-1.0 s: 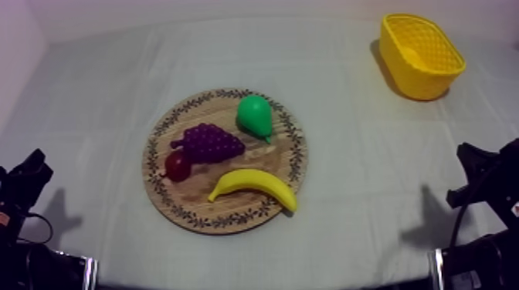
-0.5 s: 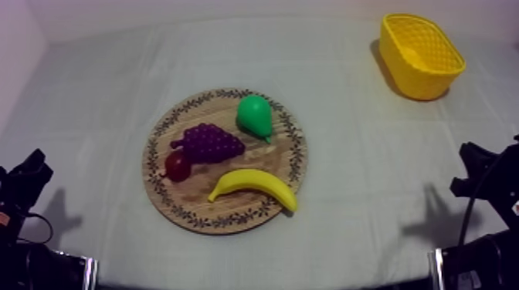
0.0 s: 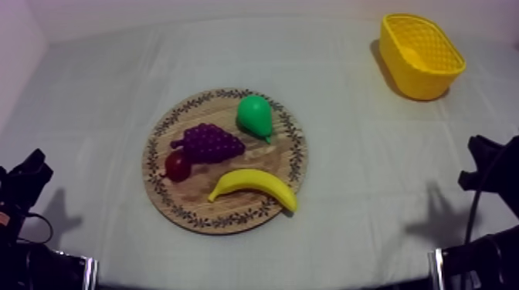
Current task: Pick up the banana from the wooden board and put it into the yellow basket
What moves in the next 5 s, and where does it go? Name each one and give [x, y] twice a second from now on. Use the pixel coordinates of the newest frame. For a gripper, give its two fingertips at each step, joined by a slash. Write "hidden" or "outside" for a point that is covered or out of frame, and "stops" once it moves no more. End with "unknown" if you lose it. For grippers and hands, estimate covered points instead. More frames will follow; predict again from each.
yellow banana: [253, 183] [253, 183] [253, 183] [253, 183] [253, 183] [253, 183] [253, 183] [253, 183] [255, 181] [259, 177] [283, 131]
robot's right gripper: [471, 141]/[475, 140] [473, 65]/[476, 62] [381, 37]/[383, 32] [317, 118]/[317, 113] [306, 164]/[306, 144] [305, 196]/[302, 127] [274, 201]/[275, 140] [253, 209]/[258, 157] [253, 202]/[256, 160] [258, 192]/[258, 169] [266, 148]/[267, 124]

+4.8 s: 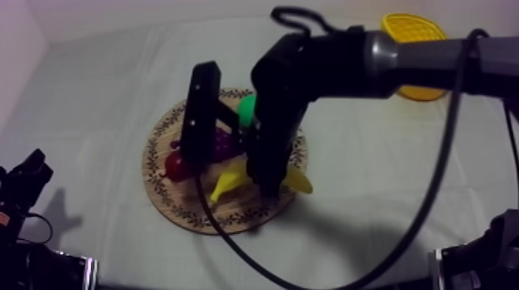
yellow banana: [262, 174] [314, 66] [394, 7] [431, 29] [425, 48] [423, 57] [423, 63] stops
robot's right gripper: [261, 178]/[261, 154] [294, 75]/[298, 55] outside [434, 25]/[444, 16] [424, 39]/[434, 30] [437, 26]/[439, 25] [480, 22]/[480, 22] [489, 70]/[490, 70] [470, 134]/[470, 134] [473, 153]/[473, 153] [481, 150]/[482, 150]

